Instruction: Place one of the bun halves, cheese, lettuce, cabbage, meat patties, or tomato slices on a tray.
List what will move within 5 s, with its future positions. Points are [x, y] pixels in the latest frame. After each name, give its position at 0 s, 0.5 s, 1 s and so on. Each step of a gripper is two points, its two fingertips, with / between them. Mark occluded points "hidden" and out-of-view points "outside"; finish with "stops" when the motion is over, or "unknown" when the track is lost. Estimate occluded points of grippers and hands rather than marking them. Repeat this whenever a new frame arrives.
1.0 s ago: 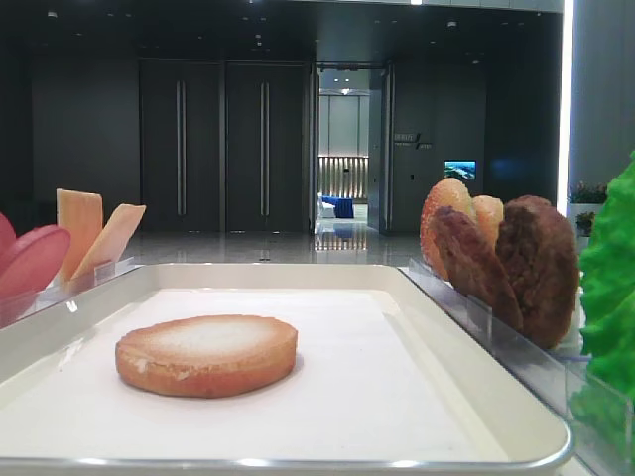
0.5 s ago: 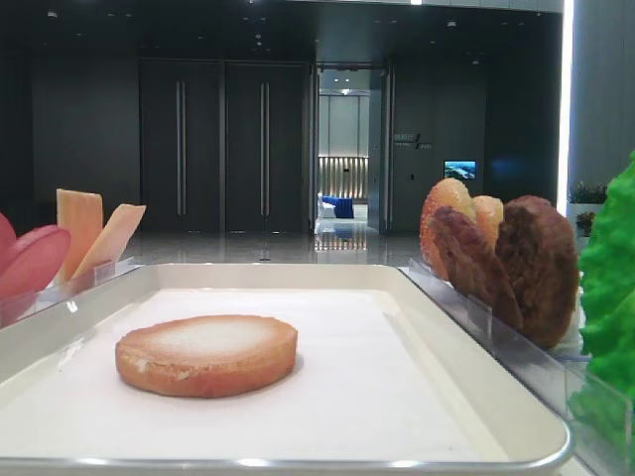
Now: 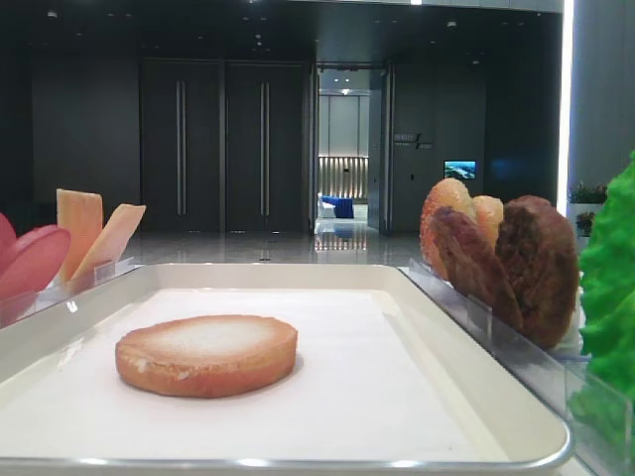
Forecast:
green lettuce leaf: [617, 278] [617, 278] [617, 278] [617, 278] [617, 278] [614, 275] [560, 233] [363, 82] [198, 90] [137, 185] [134, 216]
robot's right gripper: outside outside outside outside outside outside [633, 137]/outside outside [217, 3]/[218, 4] [131, 122]/[132, 123] [137, 143]/[138, 144]

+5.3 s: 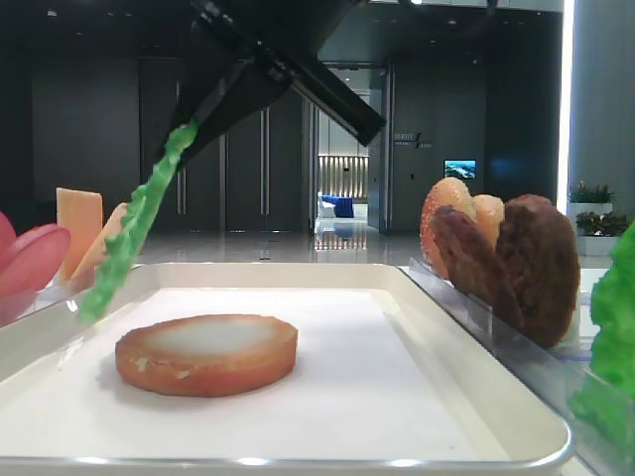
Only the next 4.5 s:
green lettuce leaf: [136, 222] [172, 276] [155, 290] [182, 331] stops
bottom bun half: [206, 355] [197, 357] [153, 361] stops
robot's right gripper: [144, 152]/[145, 153] [165, 207]/[166, 208] [156, 209]/[178, 223] [198, 213]/[273, 248] [310, 136]/[385, 162] [602, 112]/outside outside stops

